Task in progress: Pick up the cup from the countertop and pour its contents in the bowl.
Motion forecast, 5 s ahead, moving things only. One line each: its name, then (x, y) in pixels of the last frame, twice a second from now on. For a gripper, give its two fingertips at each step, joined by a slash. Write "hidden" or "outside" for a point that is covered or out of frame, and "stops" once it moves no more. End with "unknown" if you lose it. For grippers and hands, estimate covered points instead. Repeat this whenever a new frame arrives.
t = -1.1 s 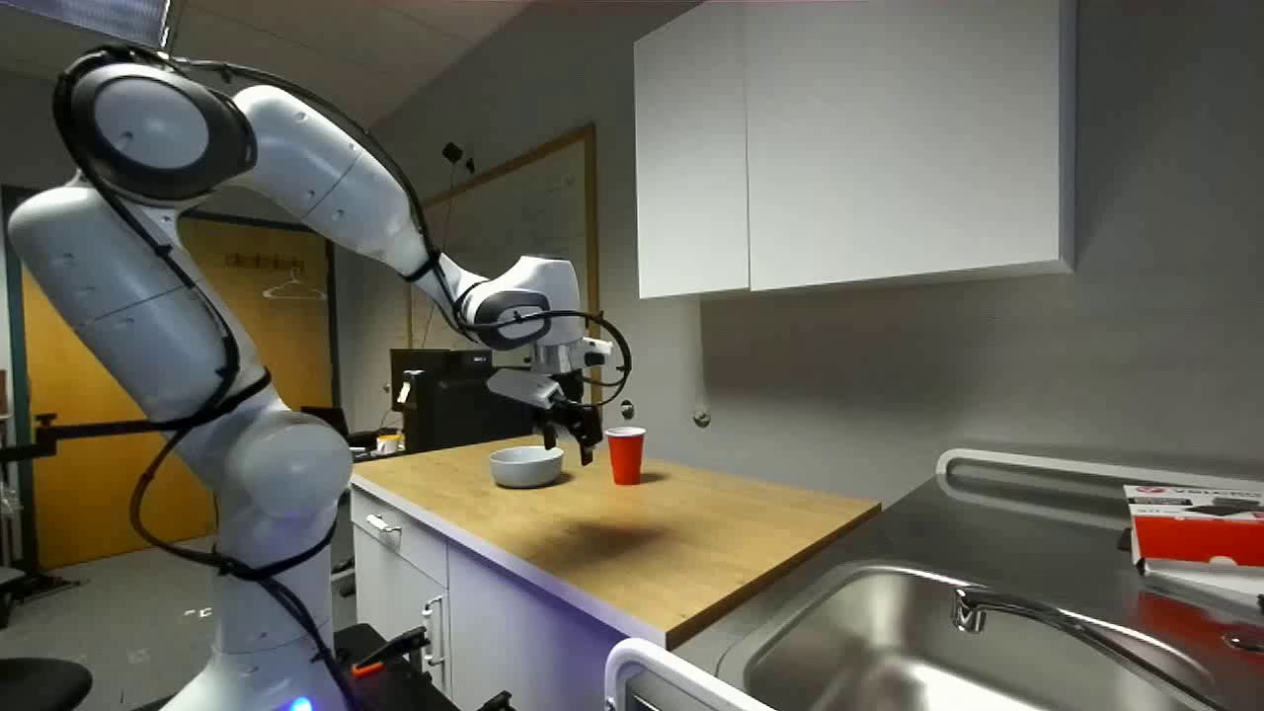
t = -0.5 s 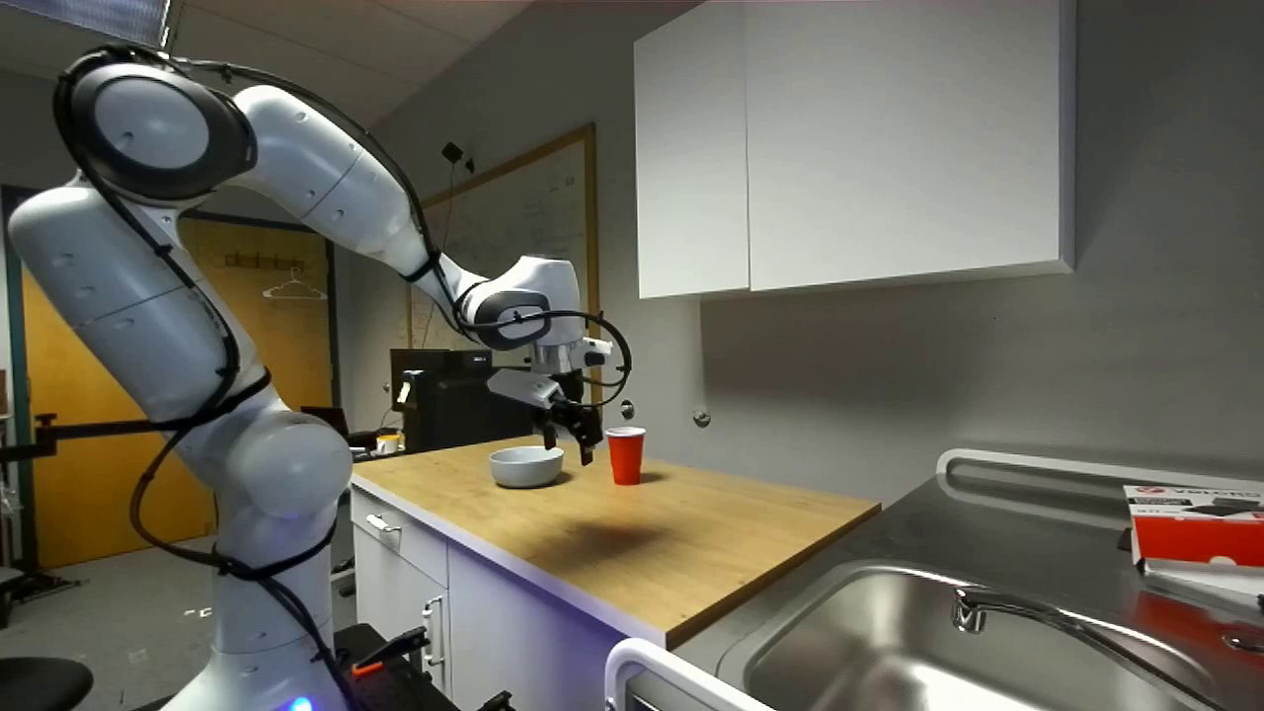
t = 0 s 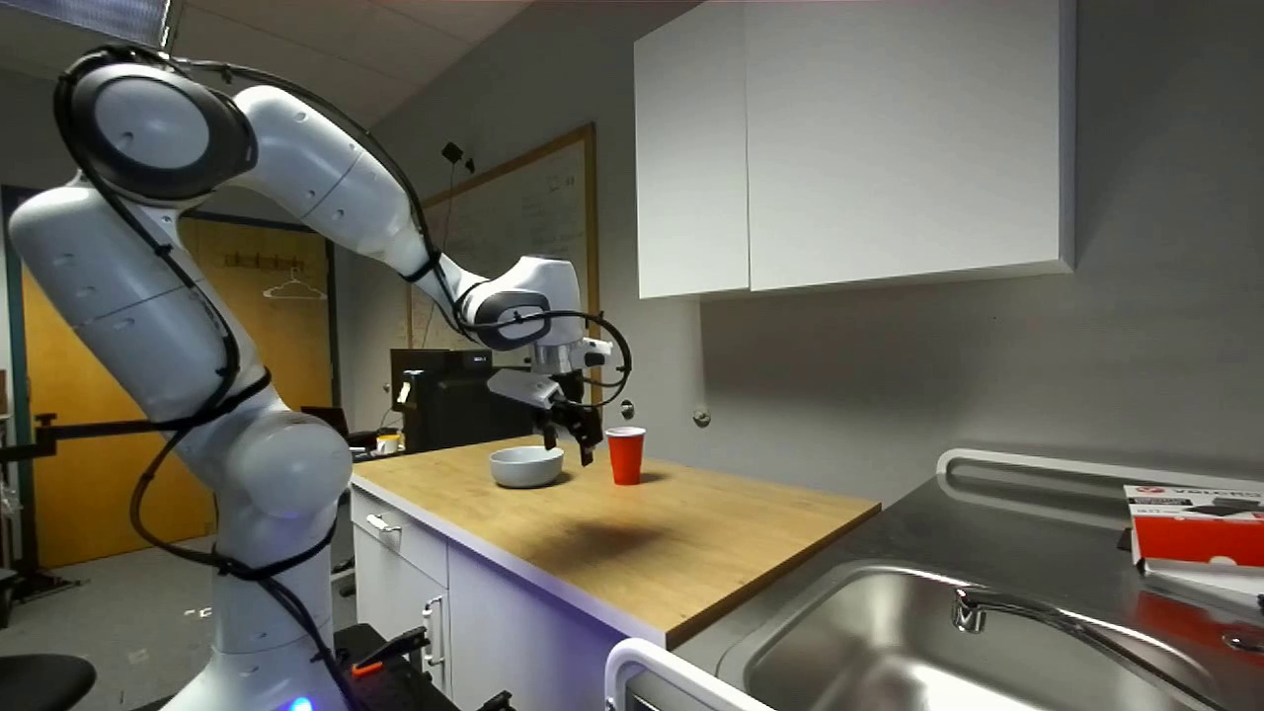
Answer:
red plastic cup: (626, 454) (626, 454) (626, 454) (626, 454) (628, 455) (631, 456) (628, 454) (620, 449) (611, 443) (597, 437) (578, 429)
gripper: (588, 464)/(553, 450) (601, 470)/(567, 456) (606, 433)/(574, 424) (616, 411)/(586, 405) (647, 417)/(619, 412) (666, 442)/(639, 437) (670, 457)/(652, 454) (660, 456)/(659, 456) (641, 440)/(640, 440) (608, 429)/(607, 429) (567, 422)/(566, 422)

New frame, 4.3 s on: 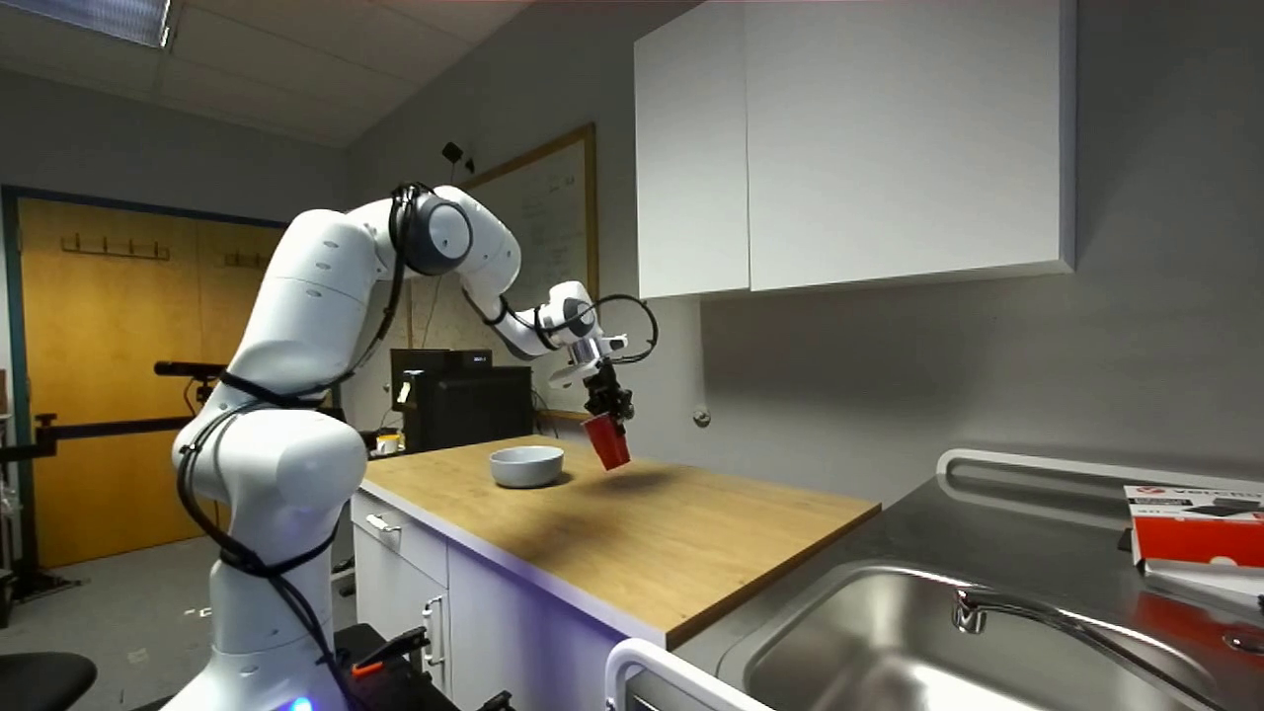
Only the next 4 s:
red plastic cup: (606, 440) (587, 432) (567, 424) (549, 416) (556, 406) (559, 401) (554, 396) (553, 386) (551, 377)
gripper: (623, 433)/(622, 434) (585, 425)/(584, 426) (559, 412)/(558, 413) (557, 401)/(557, 402) (559, 391)/(559, 392) (559, 388)/(559, 388) (552, 384)/(552, 385) (551, 375)/(550, 375) (547, 366)/(546, 367)

